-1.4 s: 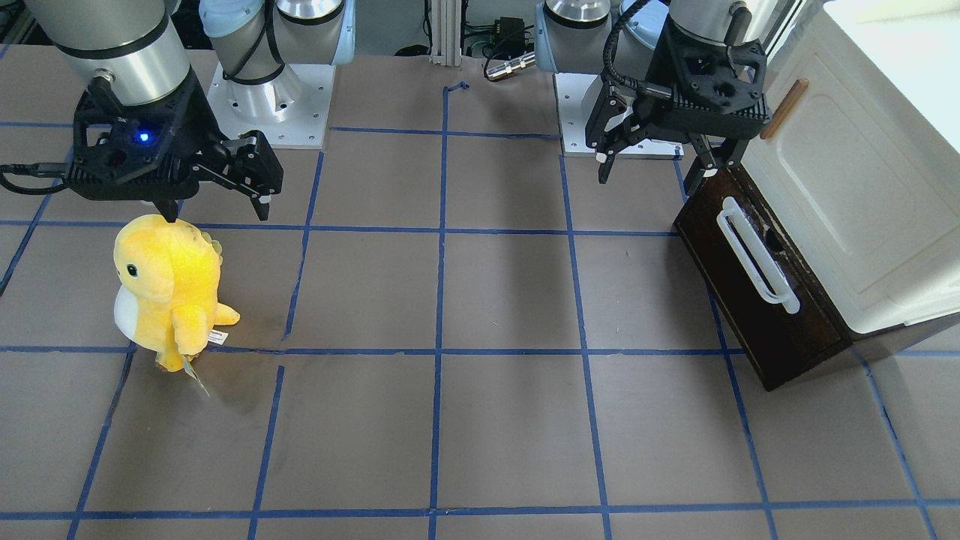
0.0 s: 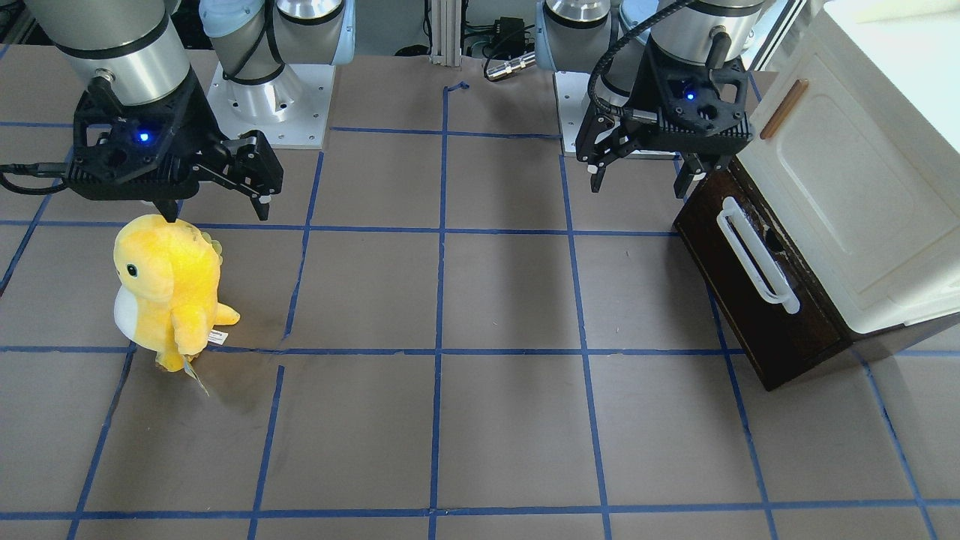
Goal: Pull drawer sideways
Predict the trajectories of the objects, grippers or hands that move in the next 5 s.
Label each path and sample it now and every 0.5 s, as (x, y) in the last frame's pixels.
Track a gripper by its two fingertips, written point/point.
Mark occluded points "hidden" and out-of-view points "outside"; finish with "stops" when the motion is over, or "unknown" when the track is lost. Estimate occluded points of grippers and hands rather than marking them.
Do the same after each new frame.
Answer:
robot's left gripper: (674, 194)/(599, 189) (682, 189)/(606, 194) (652, 226)/(581, 236) (684, 231)/(622, 251) (722, 235)/(667, 255) (739, 246)/(689, 263) (758, 254)/(710, 269) (768, 257)/(721, 270) (769, 257)/(728, 268) (766, 259)/(733, 267) (765, 260)/(741, 266)

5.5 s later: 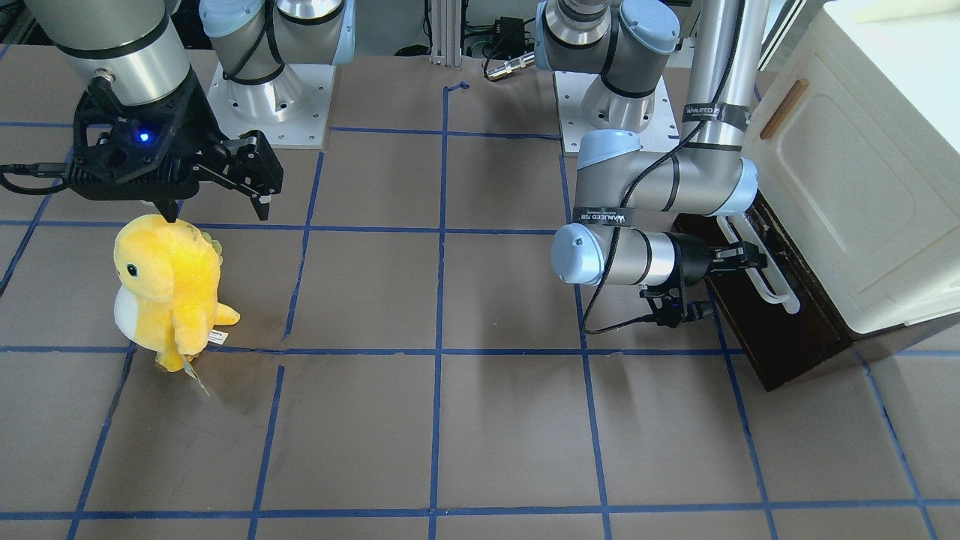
dark wooden drawer with white handle: (828, 249) (828, 249) (828, 249) (828, 249) (827, 250) (825, 251) (822, 252) (816, 254) (798, 257) (780, 260) (762, 263)
robot's left gripper: (764, 260)/(742, 266) (762, 261)/(744, 266) (762, 262)/(746, 266) (764, 262)/(748, 267) (762, 263)/(749, 266) (761, 263)/(747, 267) (757, 266)/(744, 269) (747, 273)/(734, 276) (730, 277)/(717, 280) (708, 279)/(696, 281) (687, 280)/(675, 282)

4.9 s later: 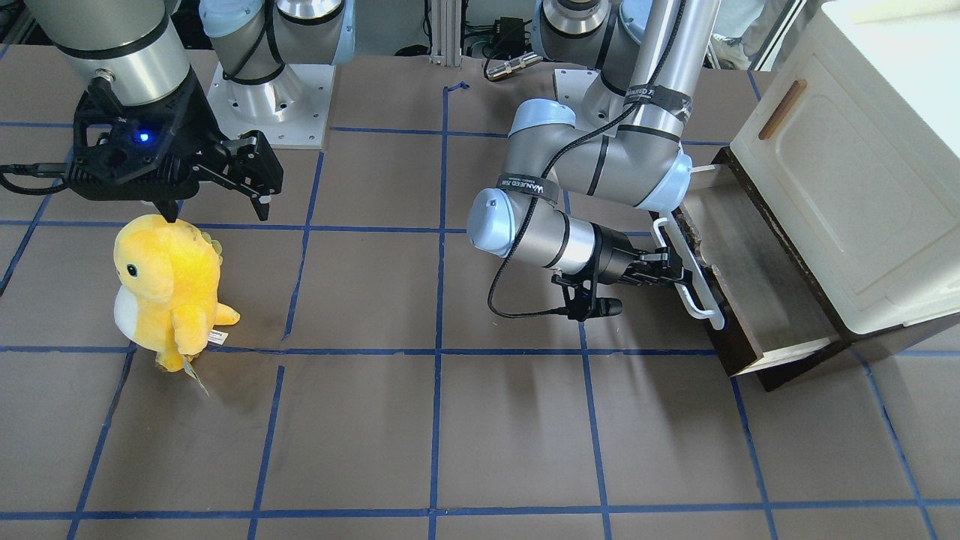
robot's left gripper: (691, 279)/(678, 282) (682, 279)/(668, 282) (684, 278)/(671, 280) (687, 277)/(674, 280) (690, 276)/(672, 279) (696, 272)/(658, 280) (670, 270)/(619, 278) (610, 249)/(551, 250) (606, 208)/(537, 205) (642, 169)/(568, 167) (654, 168)/(580, 167)

